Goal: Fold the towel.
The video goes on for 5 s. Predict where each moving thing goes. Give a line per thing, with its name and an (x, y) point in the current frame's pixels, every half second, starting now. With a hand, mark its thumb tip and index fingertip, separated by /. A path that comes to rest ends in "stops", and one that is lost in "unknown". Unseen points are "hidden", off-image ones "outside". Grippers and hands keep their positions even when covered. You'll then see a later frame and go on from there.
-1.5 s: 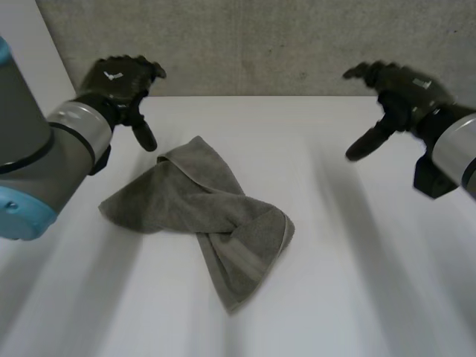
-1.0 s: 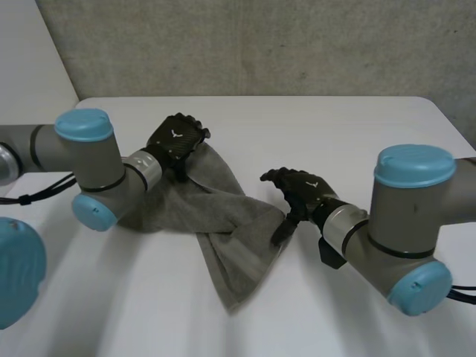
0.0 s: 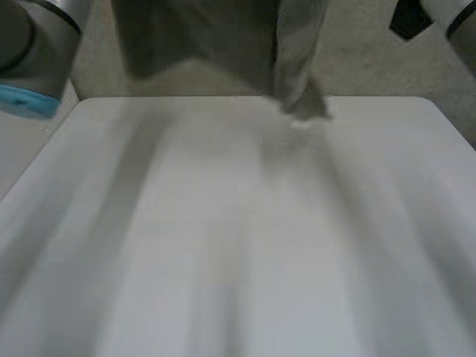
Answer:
gray towel: (223, 26) (236, 120) (249, 214) (249, 214) (251, 210) (251, 210) (251, 210) (248, 214) (245, 221) (235, 164) (216, 106)
left robot hand: outside outside (159, 234)/(179, 198) (154, 251)/(182, 202) (161, 222)/(184, 179) (173, 240)/(196, 197) (174, 229)/(191, 191) (166, 228)/(183, 193) (163, 241)/(181, 212) (161, 231)/(176, 205) outside
right robot hand: outside outside (347, 245)/(314, 186) (310, 242)/(290, 228) (345, 219)/(326, 204) (345, 216)/(328, 201) (344, 216)/(328, 202) (346, 237)/(327, 225) (345, 246)/(326, 231) (344, 242)/(324, 228) outside

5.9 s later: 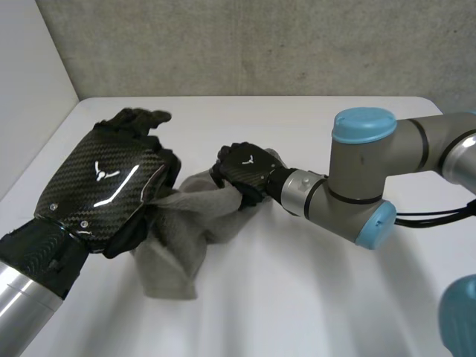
gray towel: (201, 217) (217, 228) (228, 235) (232, 237) (234, 238) (237, 238) (237, 239) (239, 240) (239, 237) (229, 118) (231, 131)
left robot hand: (151, 217)/(170, 186) (149, 216)/(163, 193) (153, 224)/(165, 205) (158, 234)/(170, 218) (159, 239)/(172, 224) (159, 241)/(172, 225) (159, 242)/(172, 226) (157, 245)/(170, 229) (157, 236)/(169, 220) outside (140, 225)/(150, 210)
right robot hand: (242, 205)/(219, 184) (294, 265)/(256, 218) (315, 250)/(270, 199) (311, 218)/(274, 184) (325, 219)/(296, 198) (350, 238)/(314, 210) (349, 251)/(310, 219) (353, 257)/(321, 231) (353, 237)/(326, 216) outside (363, 213)/(348, 195)

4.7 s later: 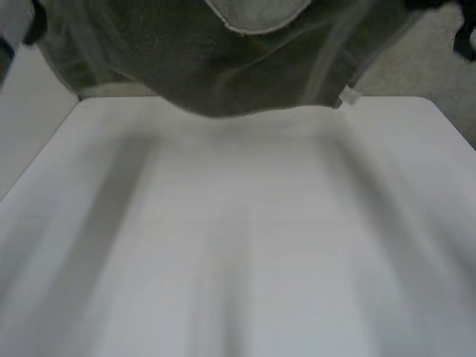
gray towel: (223, 41) (237, 191) (244, 187) (249, 183) (249, 179) (248, 175) (244, 180) (242, 199) (246, 212) (245, 209) (243, 201)
left robot hand: outside (140, 225)/(150, 210) (131, 225)/(136, 203) (120, 222)/(126, 197) (114, 202)/(125, 178) (117, 165)/(128, 142) (110, 156)/(122, 134) (103, 182)/(114, 160) (115, 193)/(125, 173) (118, 191)/(128, 171) (110, 177)/(123, 154)
right robot hand: outside (363, 213)/(348, 195) (388, 205)/(373, 188) (403, 199)/(389, 182) (400, 185)/(385, 166) (390, 155)/(373, 132) (384, 151)/(364, 126) (385, 174)/(365, 151) (382, 184)/(364, 164) (372, 189)/(354, 168) (370, 178)/(352, 155)

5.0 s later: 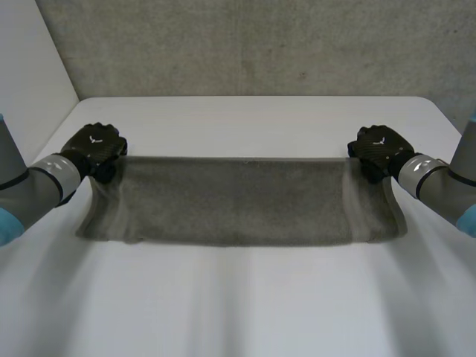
gray towel: (243, 201) (242, 208) (242, 208) (242, 208) (265, 210) (288, 213) (300, 216) (277, 217) (278, 217) (277, 217) (271, 219)
left robot hand: (110, 177)/(123, 154) (118, 191)/(128, 170) (115, 197)/(126, 158) (111, 202)/(125, 146) (113, 209)/(127, 153) (115, 217)/(130, 161) (120, 220)/(135, 164) (148, 200)/(166, 142) (209, 217)/(228, 160) (215, 247)/(229, 192) (199, 240)/(209, 183)
right robot hand: (370, 178)/(352, 155) (361, 186)/(344, 164) (378, 207)/(354, 168) (395, 228)/(364, 173) (389, 200)/(363, 155) (384, 172)/(361, 137) (348, 168)/(327, 141) (252, 234)/(222, 196) (347, 248)/(313, 196) (366, 267)/(339, 221) (330, 264)/(303, 225)

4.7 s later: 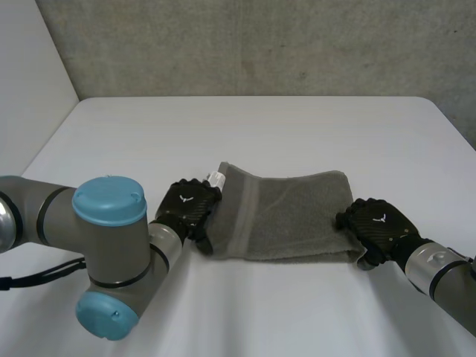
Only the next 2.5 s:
gray towel: (277, 217) (268, 221) (259, 225) (259, 226) (261, 226) (263, 227)
left robot hand: (207, 251)/(219, 196) (193, 233)/(202, 174) (179, 214)/(186, 152) (190, 216)/(200, 152) (208, 223)/(221, 158) (225, 231)/(242, 164)
right robot hand: (364, 265)/(339, 222) (307, 263)/(279, 227) (251, 262)/(219, 233) (261, 252)/(233, 214) (287, 240)/(264, 190) (314, 228)/(295, 165)

